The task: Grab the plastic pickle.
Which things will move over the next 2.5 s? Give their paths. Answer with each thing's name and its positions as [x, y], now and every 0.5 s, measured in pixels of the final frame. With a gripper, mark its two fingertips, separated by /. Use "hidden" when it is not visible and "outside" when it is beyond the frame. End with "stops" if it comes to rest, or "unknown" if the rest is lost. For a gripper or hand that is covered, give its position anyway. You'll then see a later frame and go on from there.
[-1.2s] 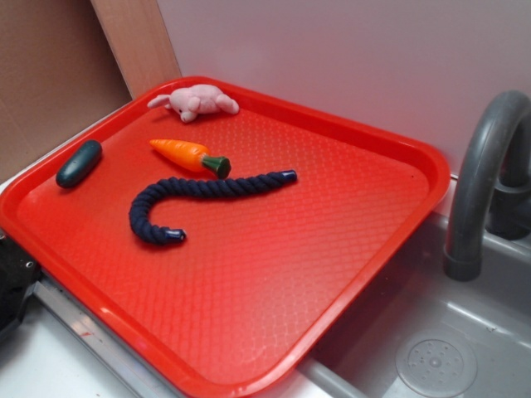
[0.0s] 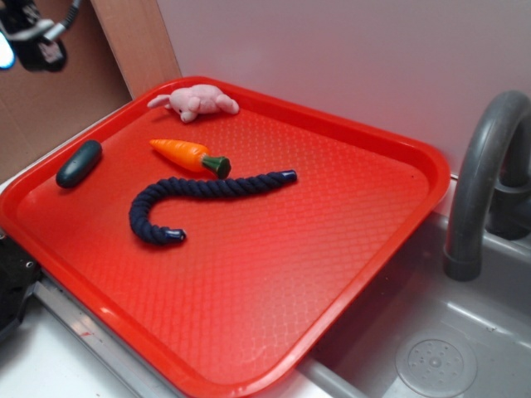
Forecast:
dark green plastic pickle: [80, 163] [82, 164] [84, 164] [84, 150] [81, 127] [45, 41]
robot's right gripper: [1, 70]/[43, 74] [33, 160]/[78, 163] [59, 183]/[101, 184] [78, 179]/[104, 182] [81, 130]/[105, 137] [47, 23]/[66, 25]

